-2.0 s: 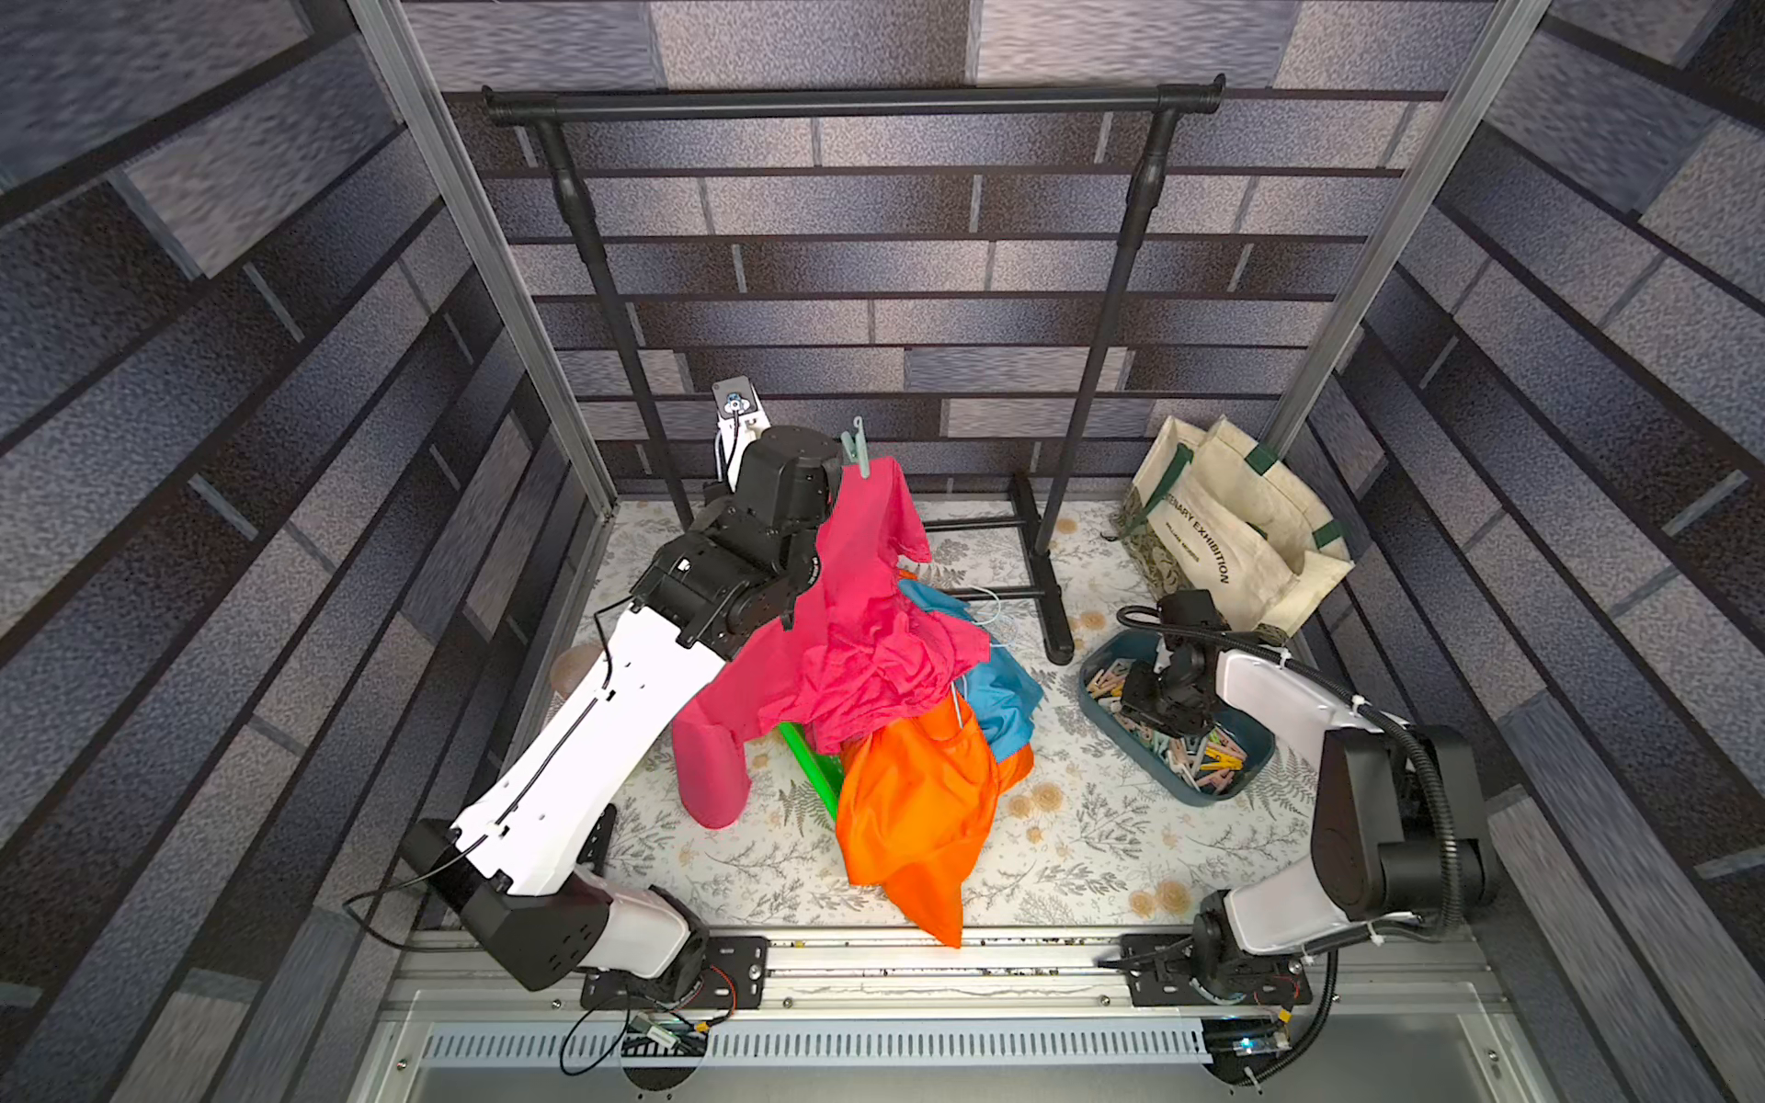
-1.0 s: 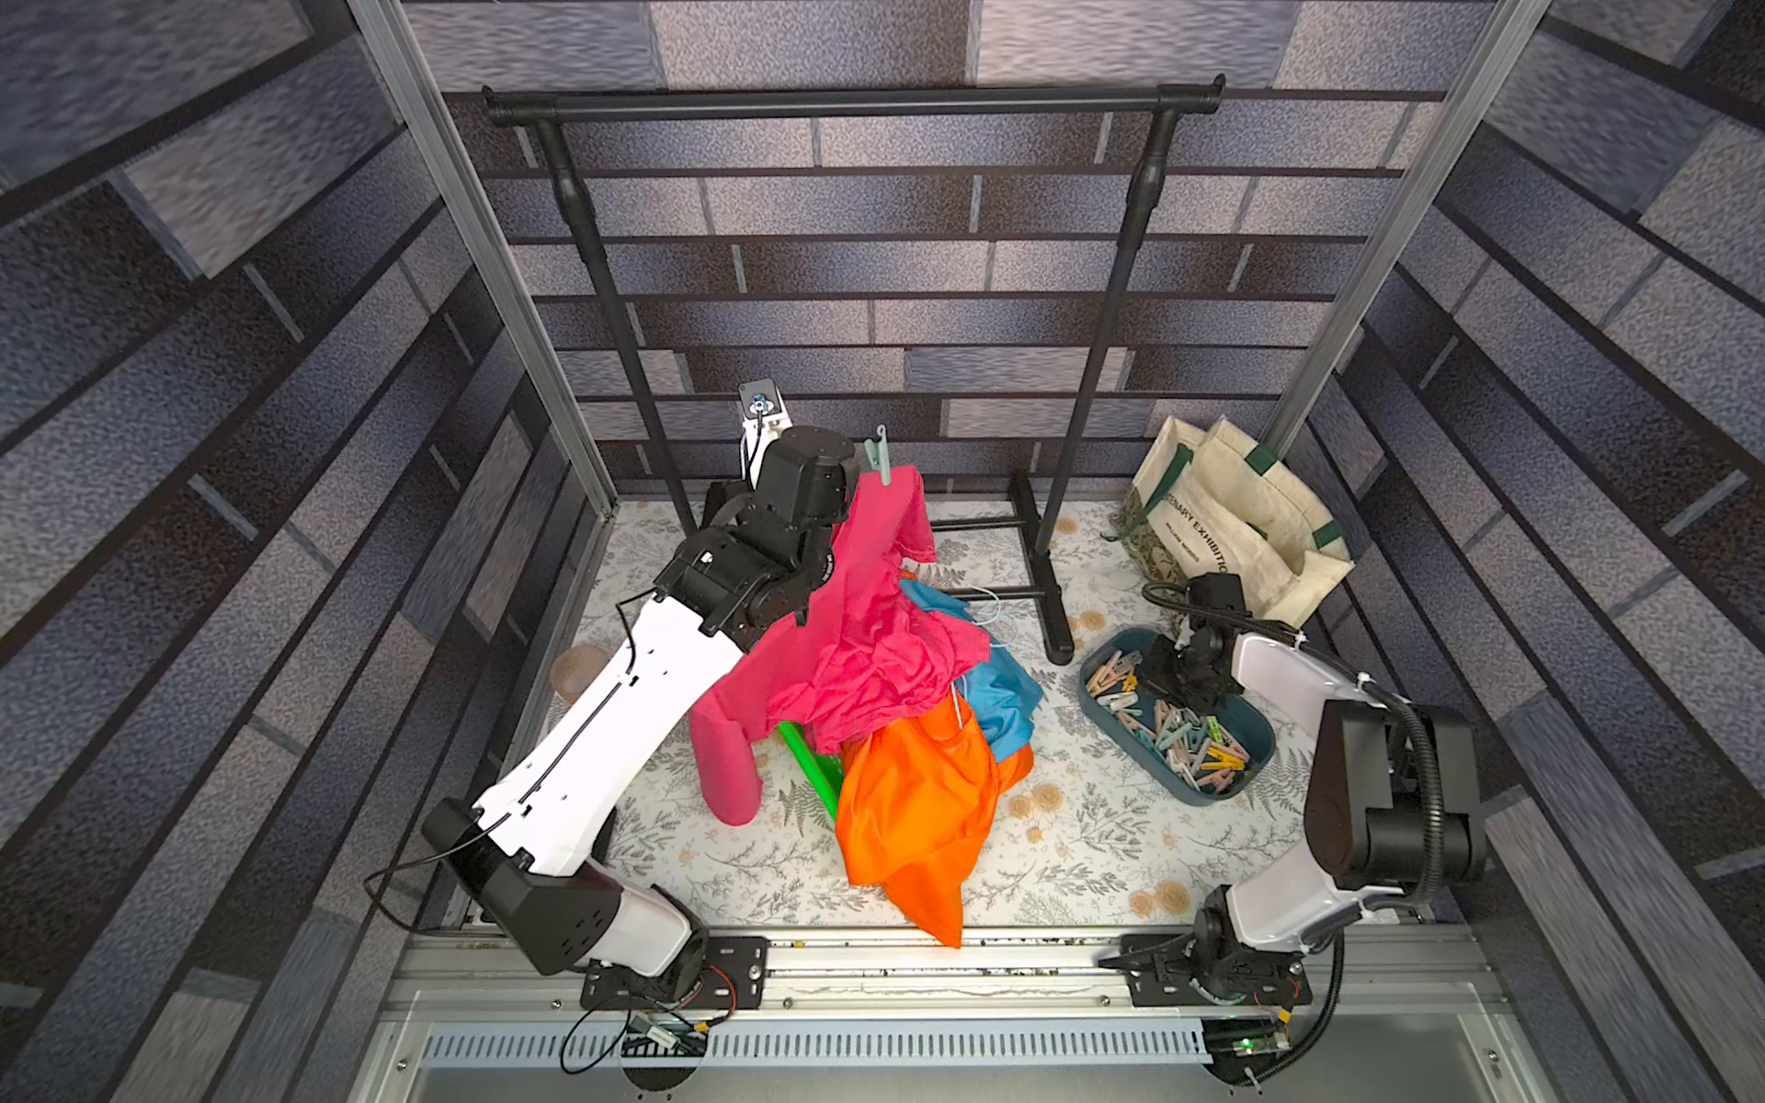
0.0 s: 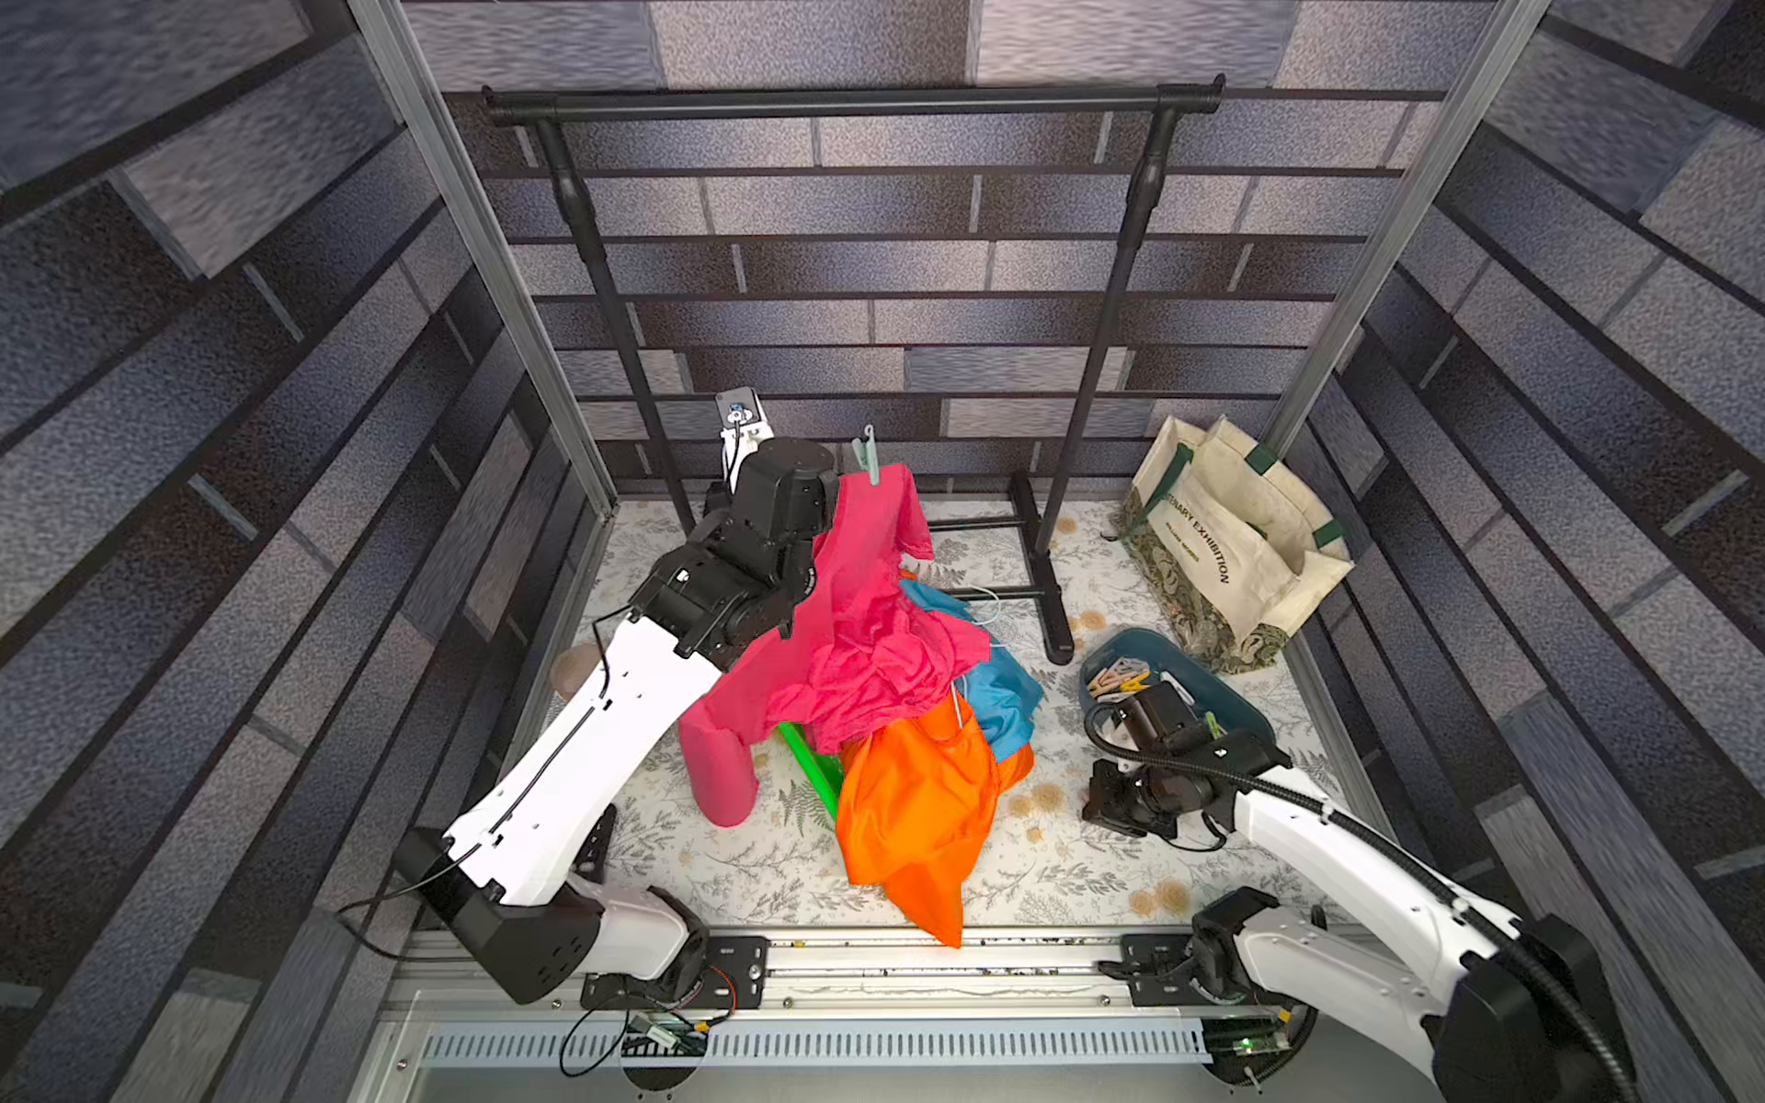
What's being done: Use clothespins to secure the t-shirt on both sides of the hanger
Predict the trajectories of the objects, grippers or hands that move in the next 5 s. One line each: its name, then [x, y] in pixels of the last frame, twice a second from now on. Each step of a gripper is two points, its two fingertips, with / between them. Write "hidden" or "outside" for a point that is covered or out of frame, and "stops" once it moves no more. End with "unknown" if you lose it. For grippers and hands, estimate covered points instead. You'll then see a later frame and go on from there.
white wire hanger: hidden hidden hidden hidden hidden hidden hidden [758, 540] [777, 540] [808, 546] [841, 540]
mint green clothespin: [866, 455] [868, 455] [860, 455] [863, 458] [864, 461] [843, 453] [812, 444] [803, 449] [823, 452] hidden hidden
pale pink clothespin: [1087, 802] [1087, 802] hidden hidden [1095, 805] [1095, 805] [1095, 803] [1095, 797] [1090, 765] [1023, 678] [888, 637]
robot's left gripper: [763, 467]/[766, 466] [764, 468]/[767, 467] [761, 467]/[764, 466] [763, 466]/[766, 465] [761, 471]/[763, 470] [749, 477]/[752, 476] [723, 480]/[726, 479] [702, 497]/[704, 495] [730, 493]/[733, 491] [743, 488]/[745, 486] [766, 475]/[767, 473]
robot's right gripper: [1087, 815]/[1089, 816] [1094, 811]/[1118, 818] [1090, 830]/[1091, 830] [1101, 832]/[1102, 832] [1109, 782]/[1117, 785] [1083, 779]/[1120, 796] [1088, 790]/[1105, 797] [1091, 774]/[1099, 778] [1092, 753]/[1100, 756] [1025, 654]/[1033, 653] [890, 624]/[898, 621]

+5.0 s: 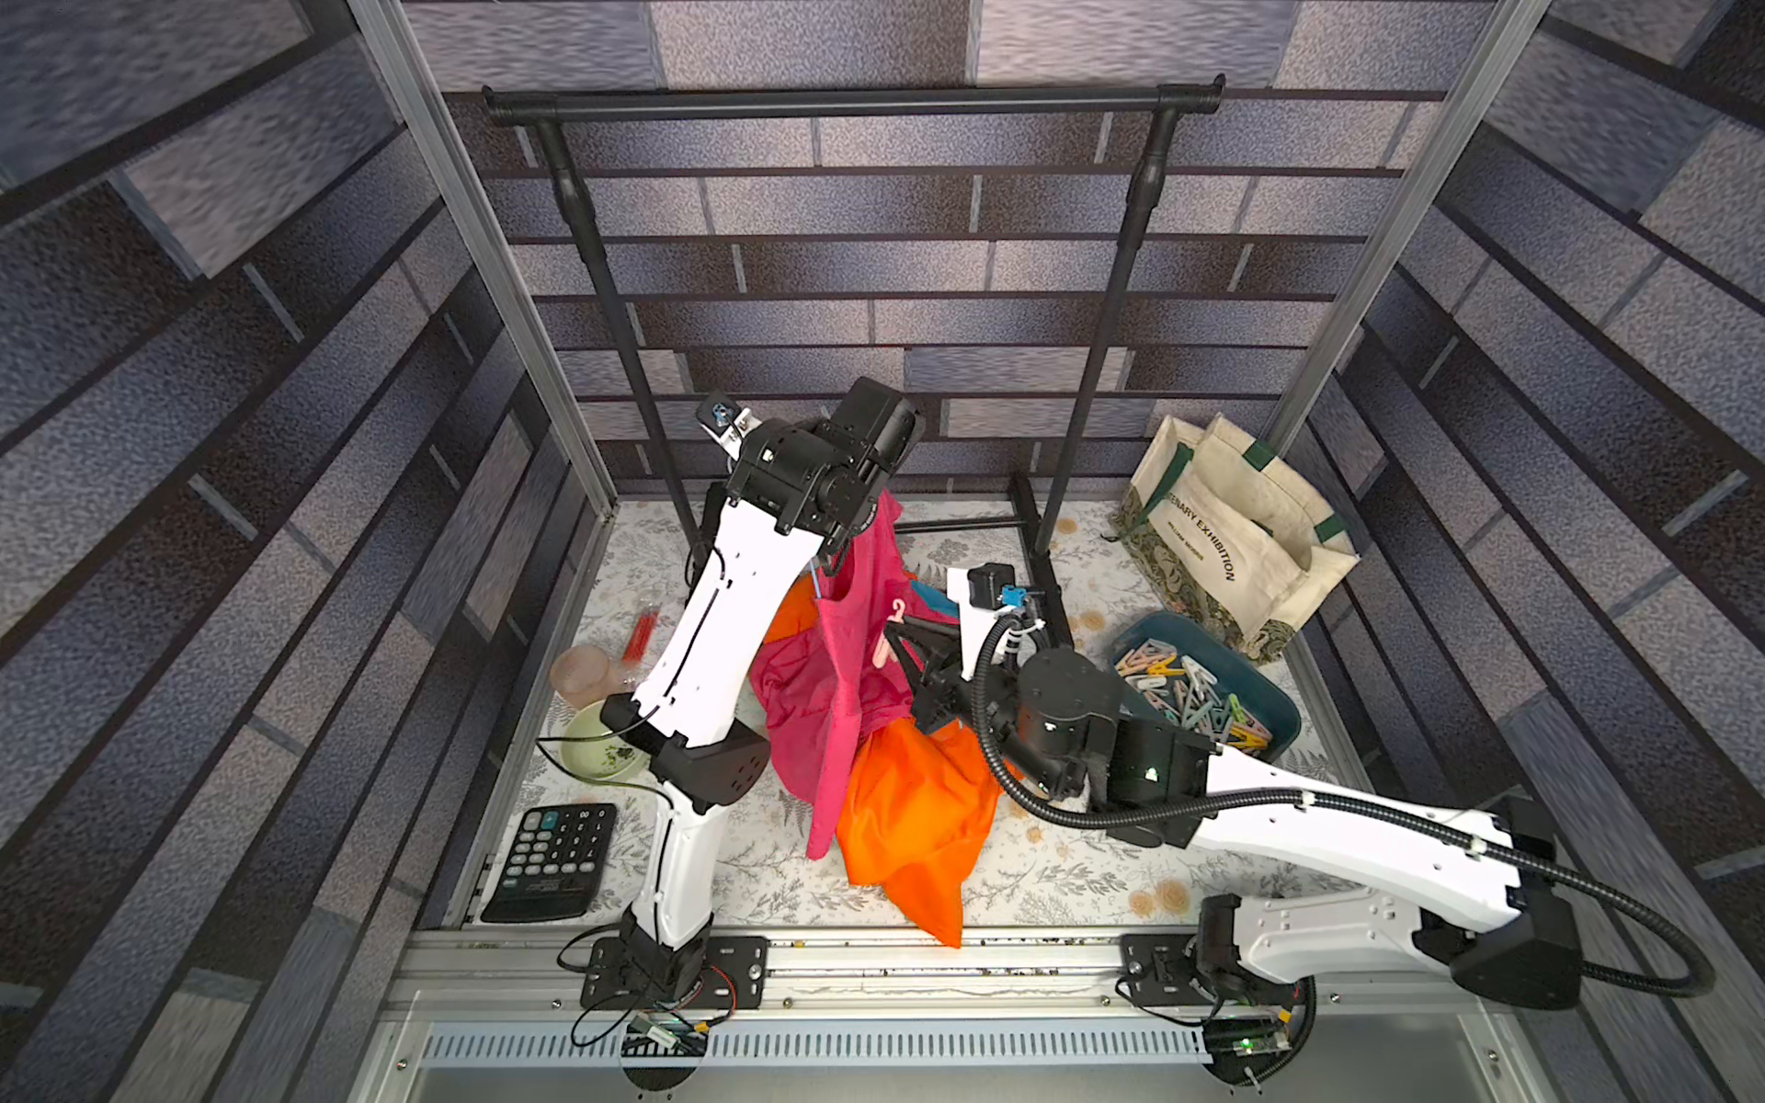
white wire hanger: [841, 540] [844, 540] [844, 543] [842, 543] [839, 543] [842, 553] [848, 570] [827, 571] [840, 577] stops
pale pink clothespin: [888, 637] [836, 596] [831, 623] [825, 637] [819, 647] [787, 651] [738, 651] hidden hidden [691, 669] hidden
robot's left gripper: [766, 475]/[767, 473] [774, 475]/[776, 473] [777, 476]/[779, 474] [778, 476]/[780, 474] [777, 476]/[778, 473] [788, 472]/[790, 470] [872, 492]/[875, 493] [817, 521]/[820, 522] [853, 533]/[855, 534] stops
robot's right gripper: [890, 624]/[898, 621] [831, 605]/[840, 601] [824, 618]/[834, 614] [804, 650]/[825, 637] [798, 678]/[849, 643] [859, 722]/[903, 683] [981, 643]/[1019, 613] [1000, 649]/[1017, 623] [1025, 625]/[1036, 598] [1004, 627]/[1006, 613] [1059, 621]/[1077, 586]

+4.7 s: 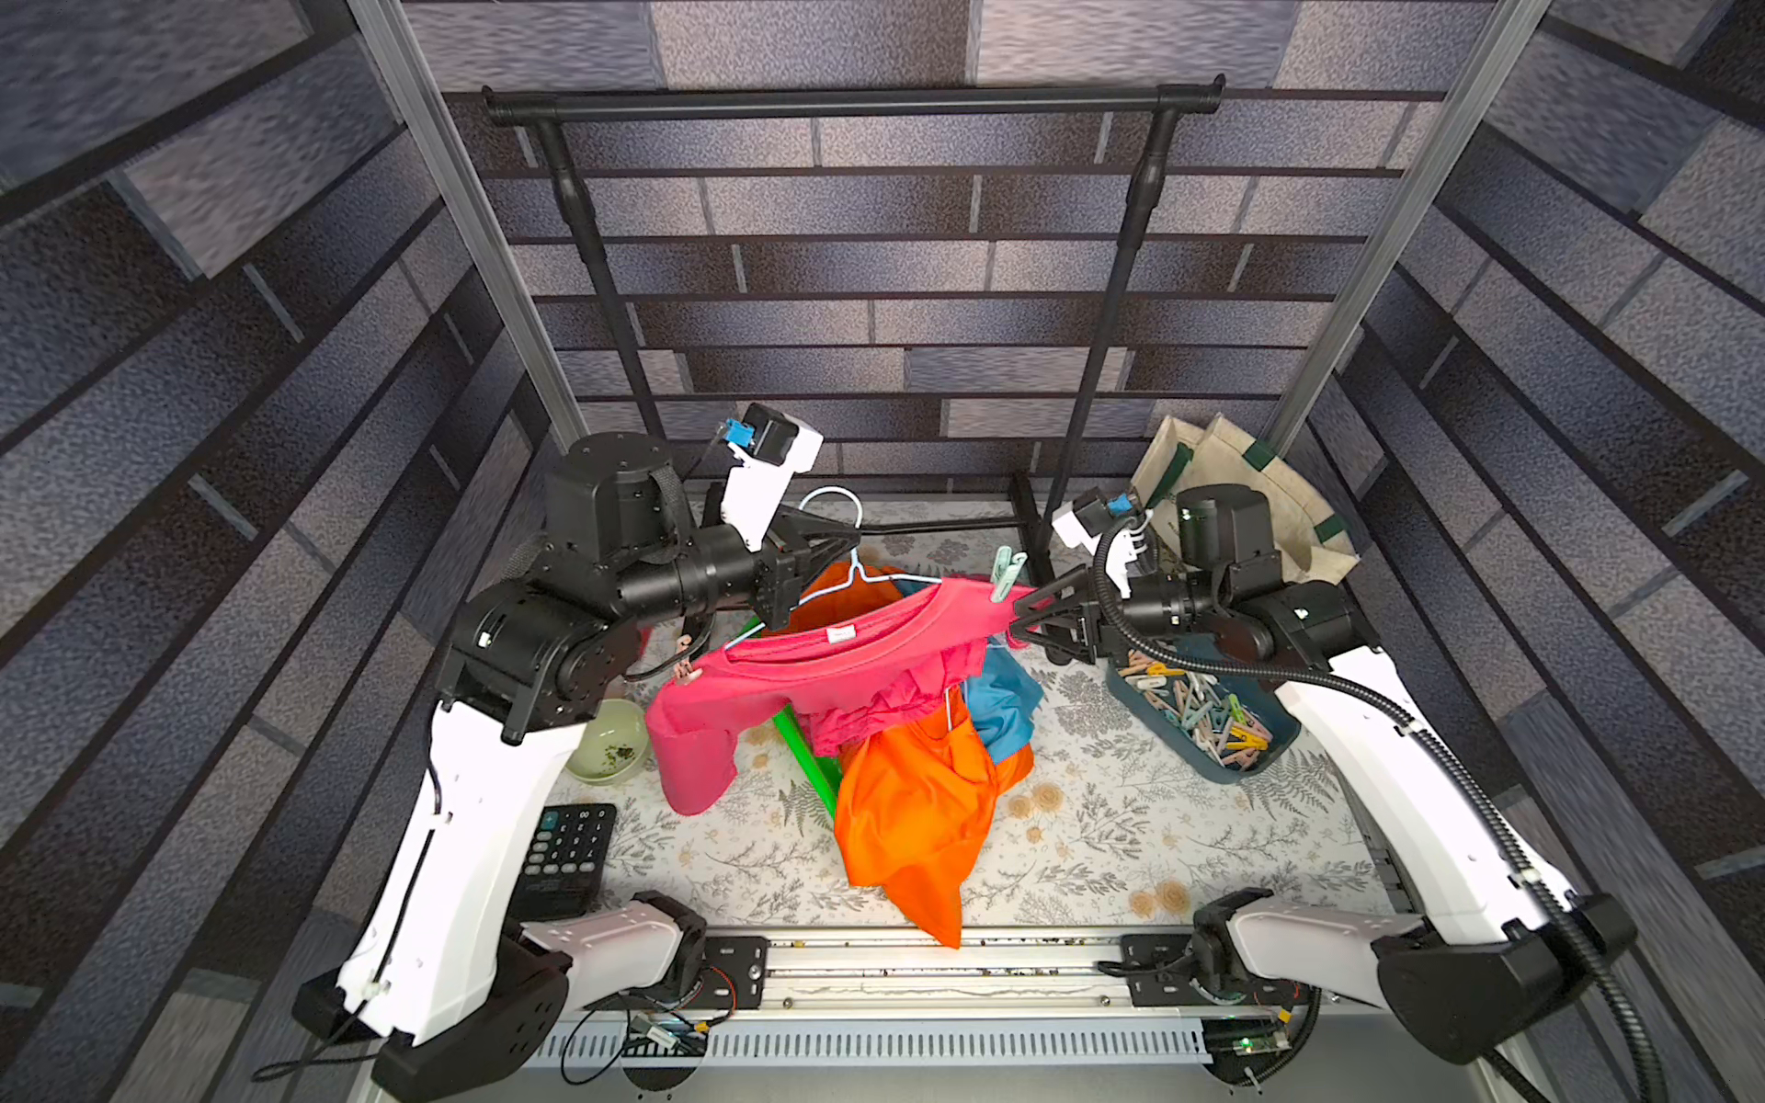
pink t-shirt: [830, 678] [827, 674] [825, 670] [845, 661] [862, 647] stops
white wire hanger: [849, 576] [845, 571] [841, 565] [851, 550] [859, 532] [864, 523] stops
pale pink clothespin: [687, 662] hidden hidden hidden hidden hidden hidden hidden [709, 587] [718, 581] [728, 557]
robot's left gripper: [857, 535]/[859, 537] [860, 542]/[862, 544] [856, 525]/[858, 527] [783, 492]/[847, 538] [706, 543]/[753, 564] [713, 551]/[756, 572] [718, 554]/[750, 563] [722, 536]/[748, 545] [740, 537]/[751, 541] [752, 533]/[756, 534] [728, 529]/[778, 528]
robot's right gripper: [1014, 628]/[1017, 610] [1038, 612]/[1054, 583] [1020, 620]/[1020, 619] [1029, 621]/[1029, 620] [1039, 592]/[1039, 591] [1045, 588]/[1044, 587] stops

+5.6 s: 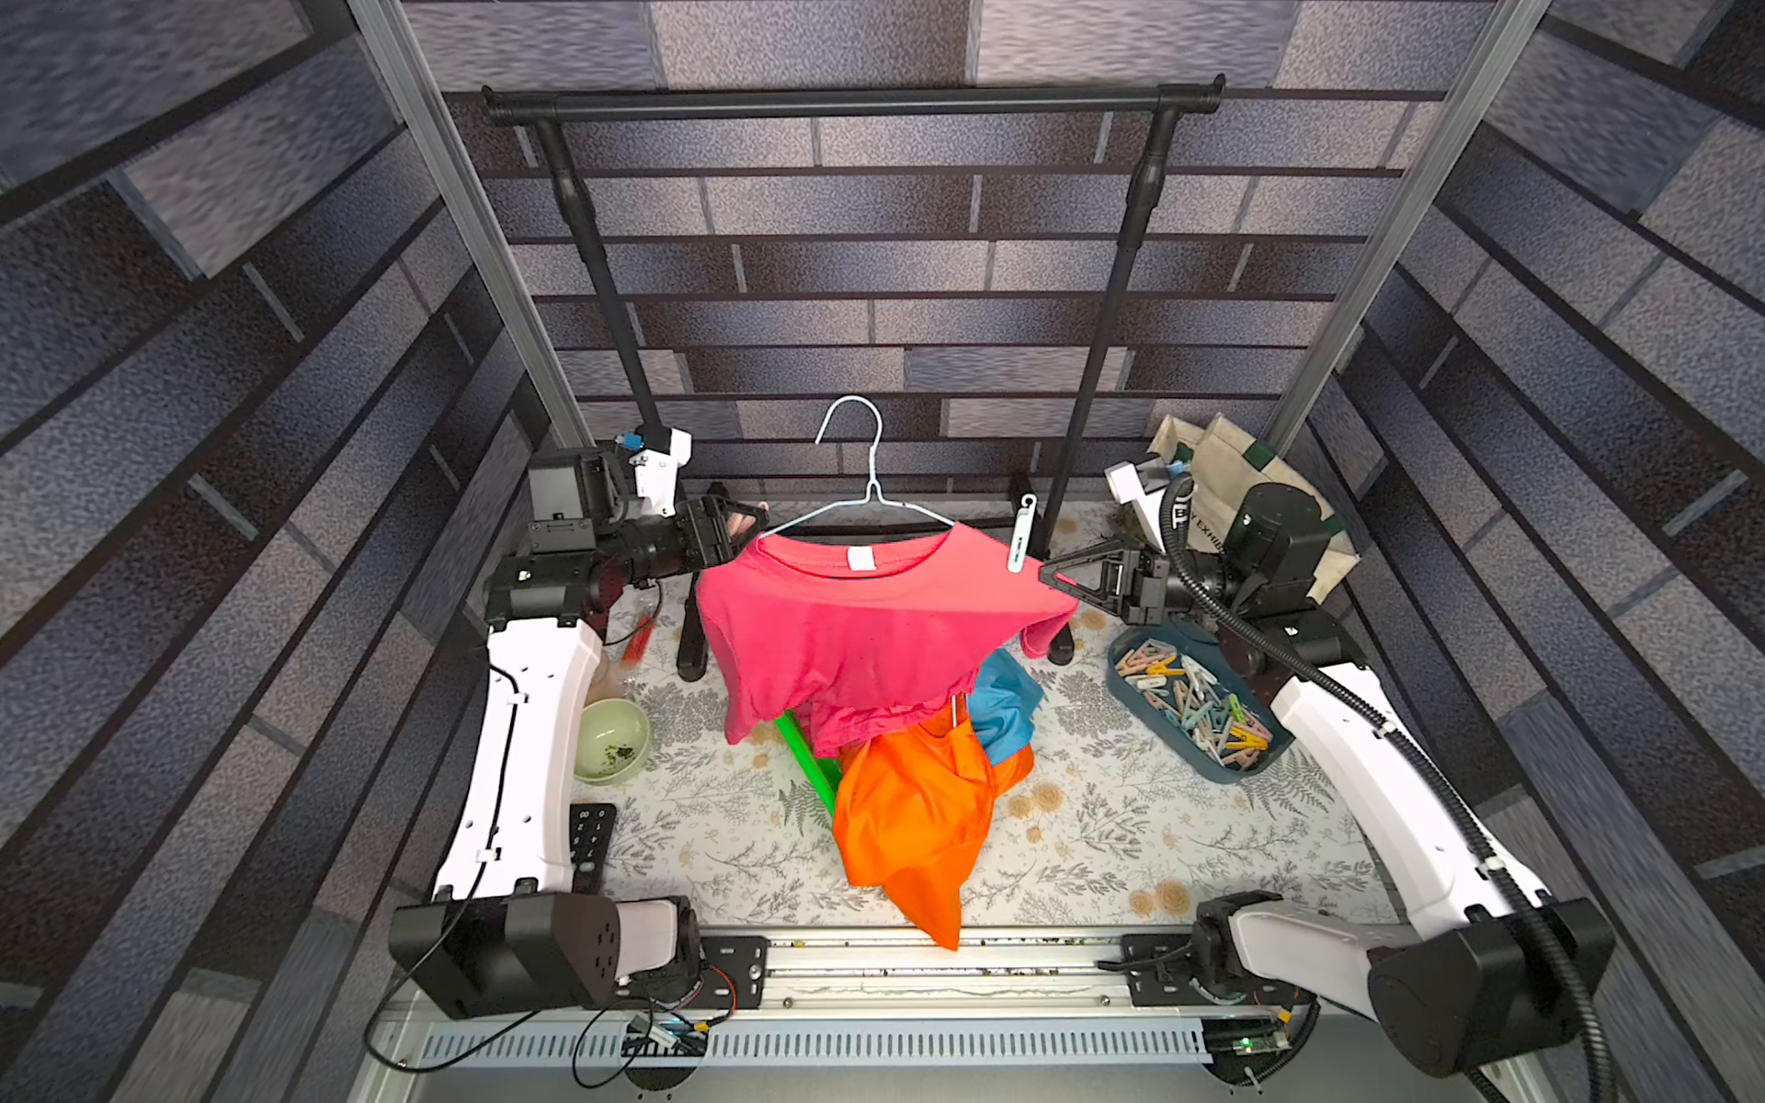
pink t-shirt: [869, 629] [869, 623] [880, 623] [877, 628] [886, 620] [904, 618] [901, 622] [904, 626] [907, 629] [907, 633] [899, 645]
white wire hanger: [872, 502] [880, 494] [893, 494] [891, 498] [904, 486] [918, 496] [926, 501] [927, 508] [927, 514] [931, 519] [932, 575]
pale pink clothespin: [739, 524] hidden hidden hidden hidden hidden hidden hidden [841, 698] stops
robot's left gripper: [738, 526]/[766, 518] [746, 516]/[755, 514] [741, 514]/[755, 510] [710, 527]/[721, 523] [692, 544]/[702, 536] [809, 628]/[820, 624] [854, 682]/[885, 672] [799, 661]/[837, 639] [837, 691]/[861, 680] stops
robot's right gripper: [1042, 572]/[1042, 571] [1044, 566]/[1044, 566] [1050, 573]/[1050, 573] [1045, 576]/[1046, 575] [1048, 566]/[1049, 566] [1042, 569]/[1043, 569] [1043, 572]/[1044, 572] [1038, 578]/[1039, 579] [1038, 577]/[1039, 577] [1039, 578]/[1039, 578] [1047, 611]/[1069, 619]

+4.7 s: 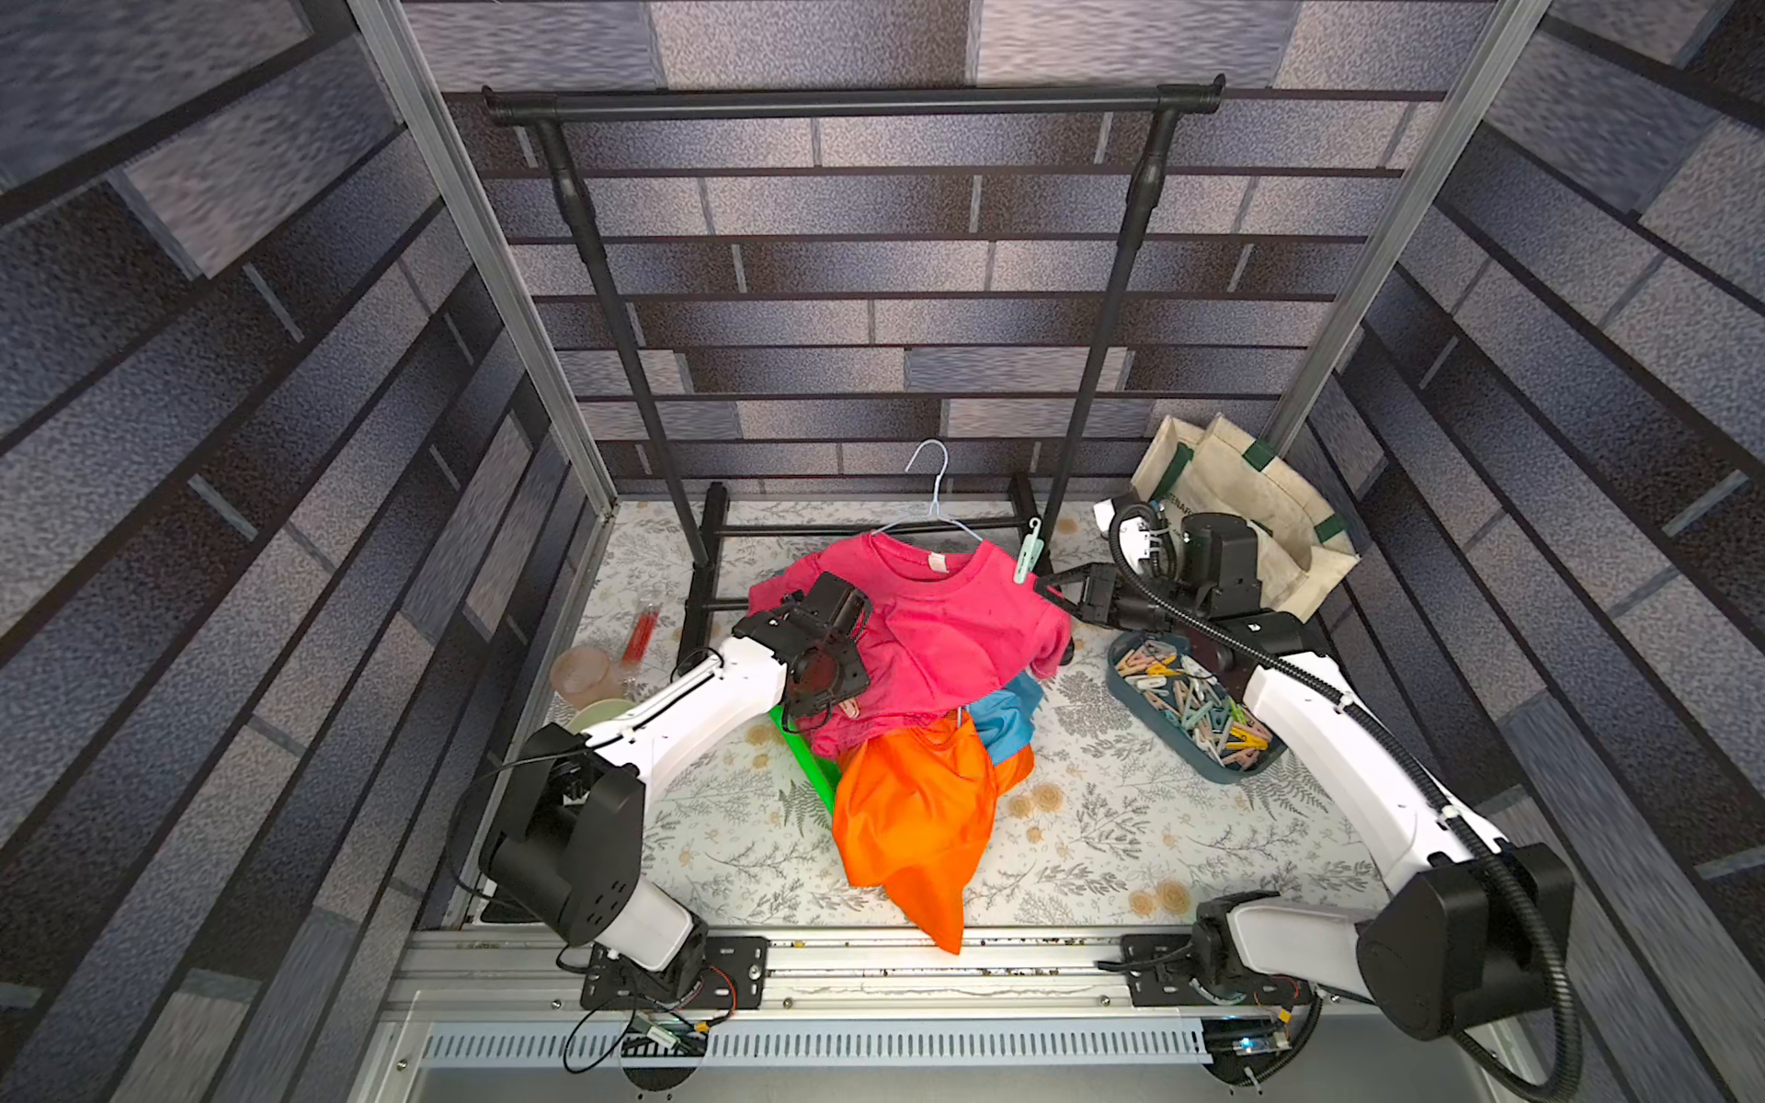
white wire hanger: [932, 521] [932, 593] hidden hidden [932, 593] hidden [932, 593] stops
pale pink clothespin: [841, 698] [841, 698] [841, 698] [841, 698] hidden [869, 659] hidden hidden hidden hidden [1054, 833]
robot's left gripper: [828, 695]/[853, 684] [817, 696]/[844, 683] [738, 646]/[765, 625] [677, 711]/[701, 680] [694, 715]/[720, 679] [714, 713]/[752, 670] [742, 687]/[789, 650] [755, 666]/[810, 628] stops
robot's right gripper: [1038, 585]/[1043, 587] [1073, 607]/[1099, 615] [902, 671]/[924, 659] [831, 695]/[857, 678] [834, 705]/[844, 699] [834, 686]/[842, 682] [927, 696]/[933, 696] [1043, 826]/[1051, 828] [1050, 800]/[1087, 819] [1046, 800]/[1086, 809] [1039, 819]/[1067, 821]

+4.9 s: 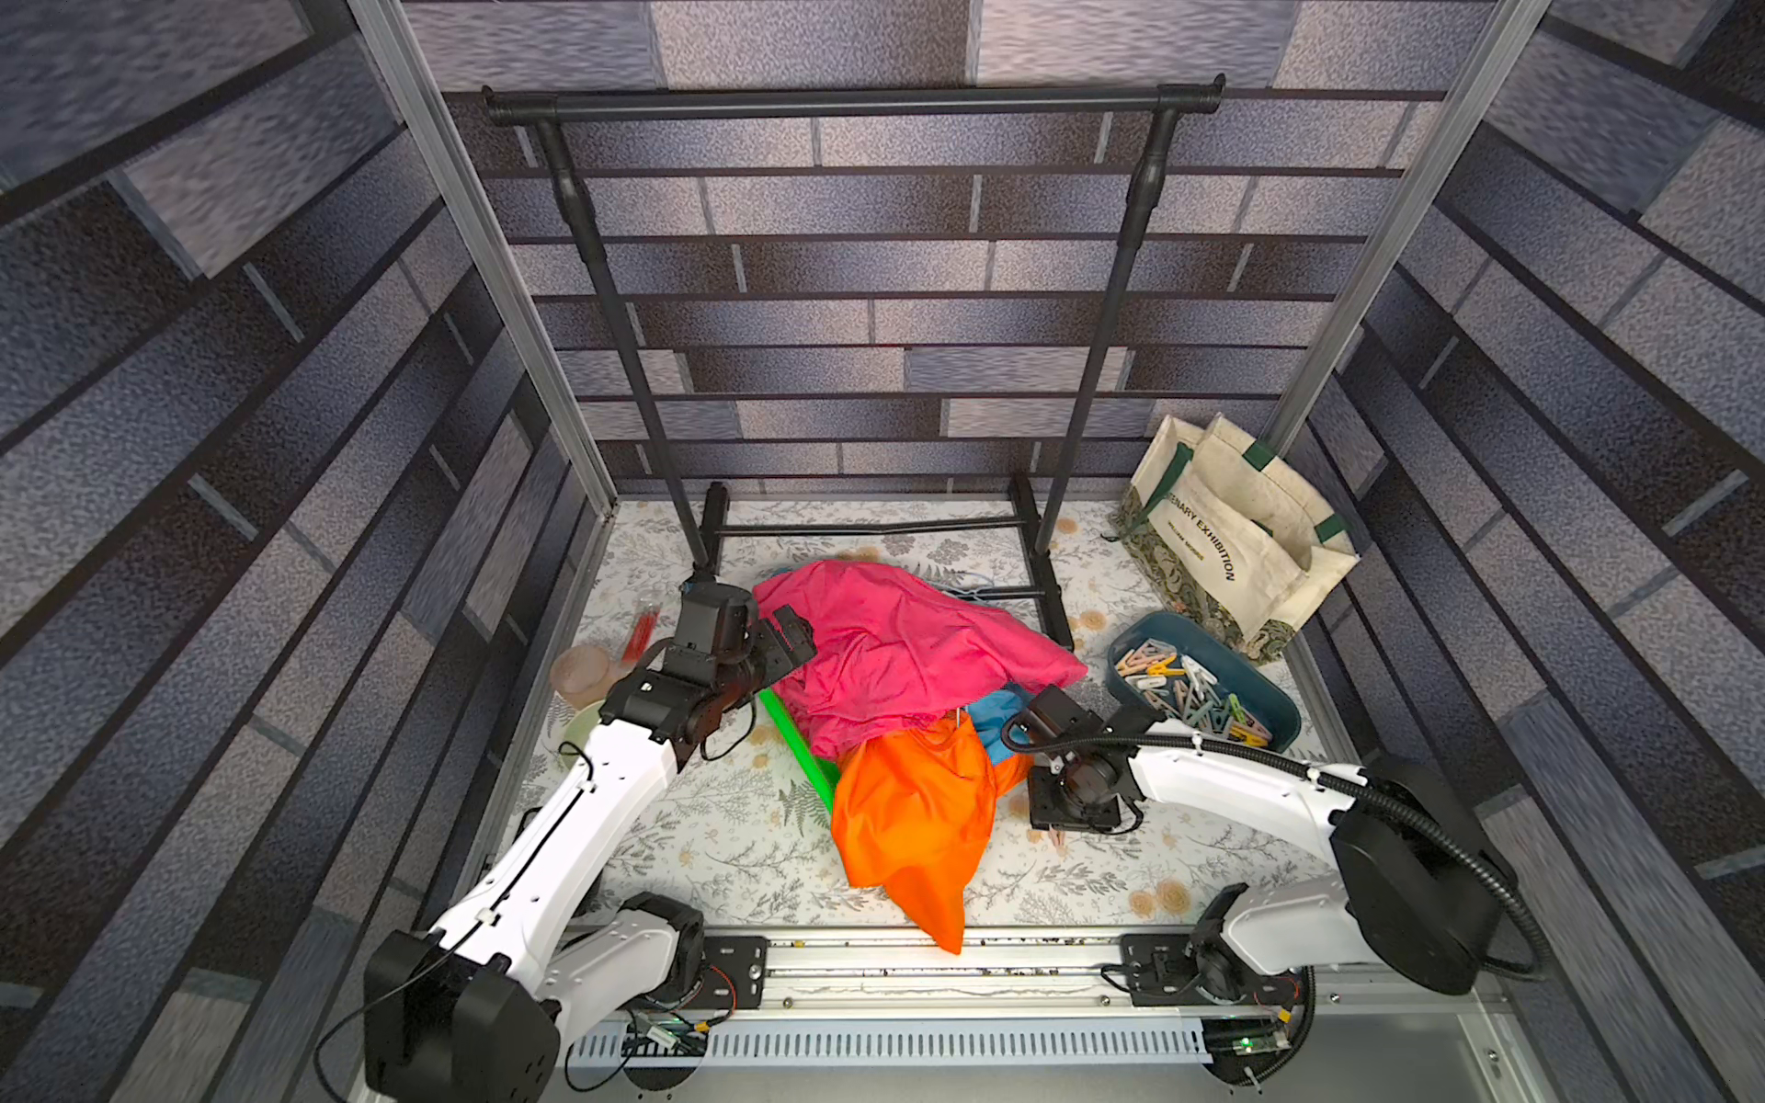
pale pink clothespin: [1054, 833] [1054, 833] [1058, 824] [1078, 801] stops
robot's left gripper: [752, 667]/[808, 629] [762, 649]/[819, 612] [769, 584]/[831, 553] [861, 508]/[922, 506] [888, 564]/[925, 564] [832, 548]/[891, 541] [765, 589]/[819, 562] [804, 577]/[839, 553] [827, 564]/[829, 563] [860, 534]/[862, 533] [794, 699]/[801, 696]
robot's right gripper: [1034, 819]/[1069, 821] [1035, 813]/[1064, 815] [1052, 798]/[1063, 800] [1077, 769]/[1086, 772] [1075, 781]/[1085, 785] stops

